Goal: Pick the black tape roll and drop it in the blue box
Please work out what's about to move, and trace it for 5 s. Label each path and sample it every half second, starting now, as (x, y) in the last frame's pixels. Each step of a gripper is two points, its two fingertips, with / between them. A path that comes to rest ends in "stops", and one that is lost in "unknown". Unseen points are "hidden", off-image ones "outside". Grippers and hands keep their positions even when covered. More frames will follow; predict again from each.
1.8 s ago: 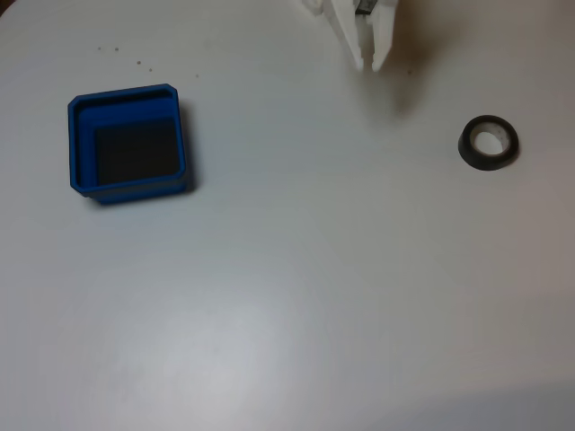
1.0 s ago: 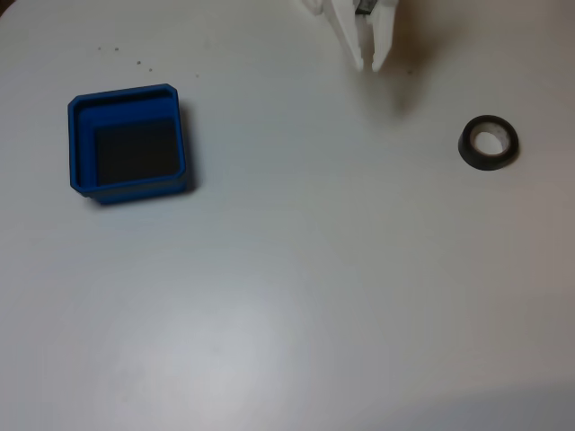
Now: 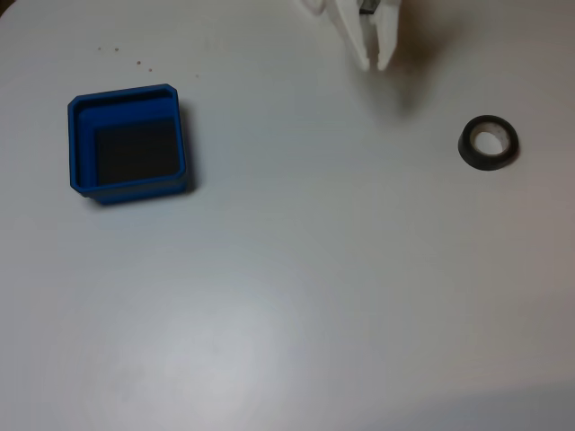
white robot gripper: (366, 69)/(381, 69) (441, 54)/(454, 49) (463, 45)/(474, 39) (474, 46)/(484, 40) (469, 61)/(479, 54) (473, 74)/(483, 66) (470, 63)/(481, 55) (479, 74)/(491, 66) (481, 89)/(493, 81) (484, 104)/(496, 97) (486, 119)/(499, 113)

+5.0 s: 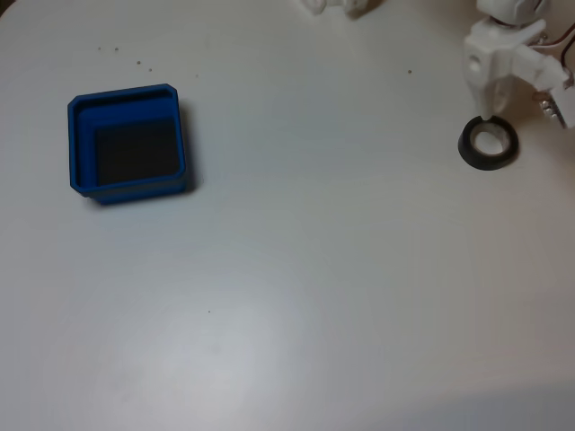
white robot gripper: (486, 119)/(499, 113) (481, 124)/(495, 119) (465, 132)/(481, 127) (465, 133)/(482, 127) (464, 134)/(484, 128) (463, 135)/(485, 129) (460, 138)/(484, 132) (456, 141)/(483, 135) stops

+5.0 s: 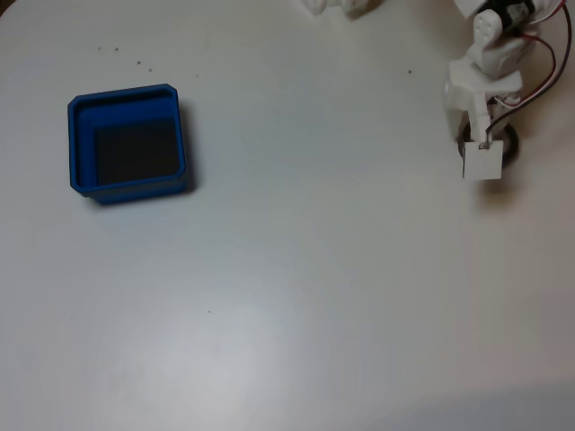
black tape roll: (489, 143) (489, 143) (489, 143) (489, 143) (489, 143) (486, 139) (479, 133) stops
white robot gripper: (455, 140)/(482, 137) (450, 139)/(479, 137) (449, 139)/(479, 137) (448, 141)/(479, 140) (449, 141)/(478, 140) (450, 141)/(473, 139) (447, 137)/(465, 136) (444, 133)/(462, 133) stops

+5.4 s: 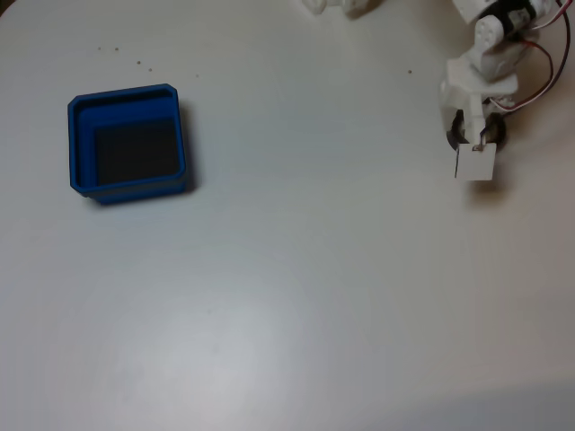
black tape roll: (476, 132) (475, 131) (475, 130) (473, 130) (465, 124) (457, 125) (450, 128) (356, 153) (206, 135) (145, 131) (135, 138)
white robot gripper: (447, 132)/(464, 132) (445, 133)/(462, 132) (443, 134)/(461, 133) (442, 134)/(460, 133) (433, 127)/(451, 127) (425, 124)/(443, 125) (418, 123)/(435, 125) (339, 133)/(349, 144) (190, 118)/(199, 129) (134, 109)/(141, 122) (127, 113)/(132, 126)

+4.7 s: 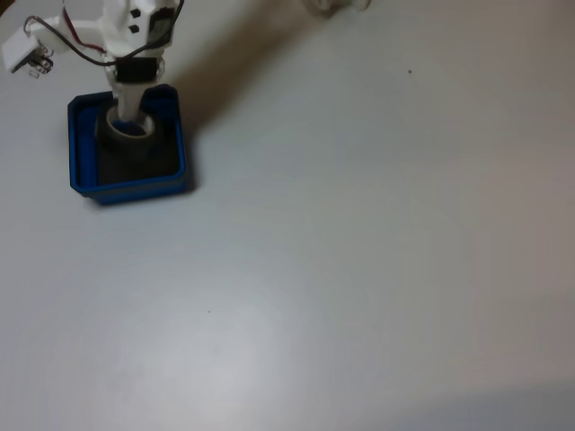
black tape roll: (130, 131) (138, 143) (133, 146) (131, 151) (134, 154) (136, 155) (134, 159) stops
white robot gripper: (121, 107)/(128, 120) (131, 118)/(136, 130) (127, 123)/(131, 136) (125, 129)/(129, 141) (127, 133)/(131, 145) (129, 134)/(133, 146) (129, 134)/(133, 150) (128, 134)/(133, 153) (126, 133)/(131, 151) (121, 132)/(128, 149) (116, 130)/(125, 147)

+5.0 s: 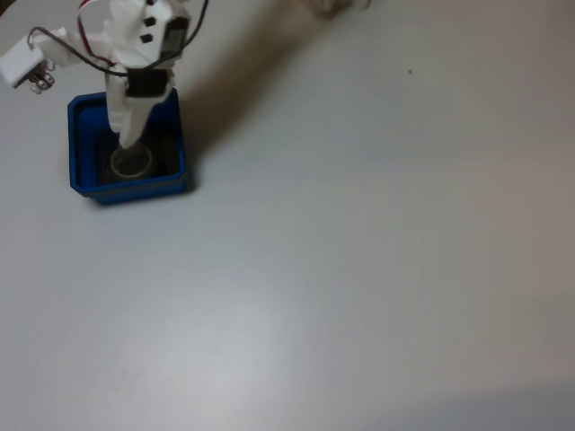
white robot gripper: (116, 130)/(125, 147) (216, 162)/(235, 172) (316, 193)/(345, 196) (383, 202)/(415, 199) (392, 165)/(425, 162) (373, 131)/(403, 131) (368, 92)/(394, 94) (363, 62)/(388, 65) (356, 52)/(379, 55) (354, 57)/(376, 59) (351, 62)/(373, 64)

